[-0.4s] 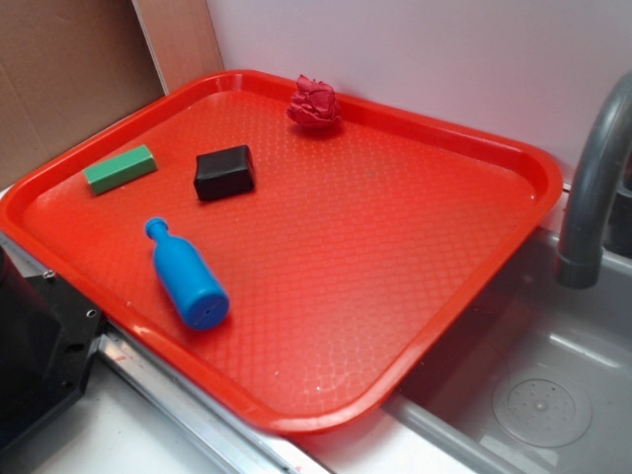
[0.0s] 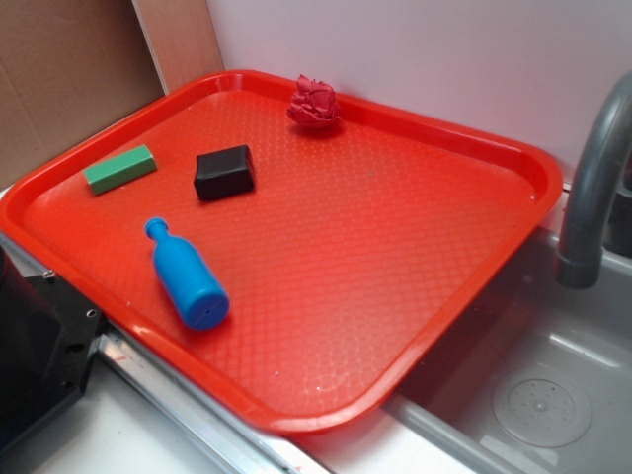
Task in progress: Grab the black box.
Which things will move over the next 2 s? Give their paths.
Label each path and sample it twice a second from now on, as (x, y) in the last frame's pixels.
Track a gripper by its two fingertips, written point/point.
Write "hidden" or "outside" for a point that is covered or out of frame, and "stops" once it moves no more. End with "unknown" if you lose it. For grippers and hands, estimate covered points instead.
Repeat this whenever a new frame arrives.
black box: (224, 173) (224, 171) (222, 165) (221, 158) (219, 151)
black robot gripper: outside (132, 107)/(122, 73) (160, 141)/(150, 104) (187, 175)/(178, 135) (215, 208)/(205, 166)

